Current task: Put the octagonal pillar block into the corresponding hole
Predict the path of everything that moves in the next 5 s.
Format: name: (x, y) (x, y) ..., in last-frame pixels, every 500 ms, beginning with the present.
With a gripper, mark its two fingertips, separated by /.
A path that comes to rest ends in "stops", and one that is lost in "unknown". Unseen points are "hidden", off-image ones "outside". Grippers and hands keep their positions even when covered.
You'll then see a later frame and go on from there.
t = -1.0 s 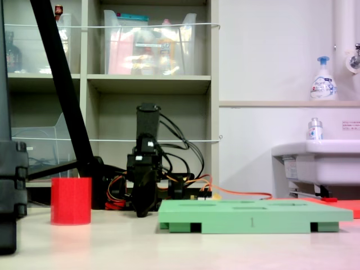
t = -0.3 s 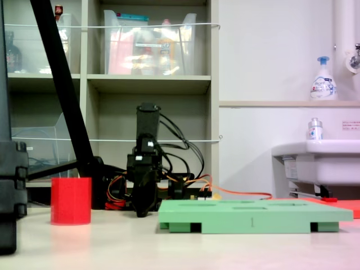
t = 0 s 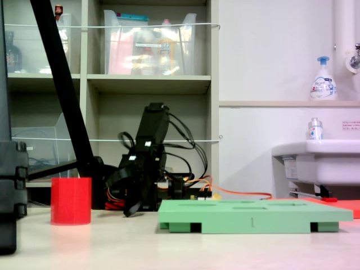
red octagonal block: (71, 201) (71, 201) (71, 201) (71, 201) (71, 201) (73, 200) (79, 197) (98, 187) (169, 156) (222, 172) (235, 178)
black robot gripper: (109, 190)/(127, 215) (97, 206)/(131, 214) (87, 139)/(129, 152) (57, 143)/(115, 166) (43, 167)/(107, 185) (40, 179)/(102, 193) (55, 178)/(107, 189) (81, 170)/(126, 177) (151, 143)/(193, 149) (204, 161)/(244, 164) (215, 168)/(256, 170)

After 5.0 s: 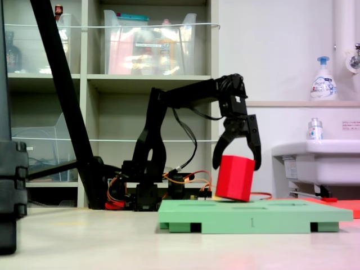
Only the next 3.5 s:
red octagonal block: (235, 178) (240, 183) (240, 186) (240, 188) (237, 199) stops
black robot gripper: (215, 168)/(256, 170) (220, 173)/(261, 175) (220, 177)/(262, 179) (220, 178)/(262, 181) (213, 135)/(249, 146) (215, 113)/(219, 111) (186, 156)/(189, 155) (156, 199)/(159, 199)

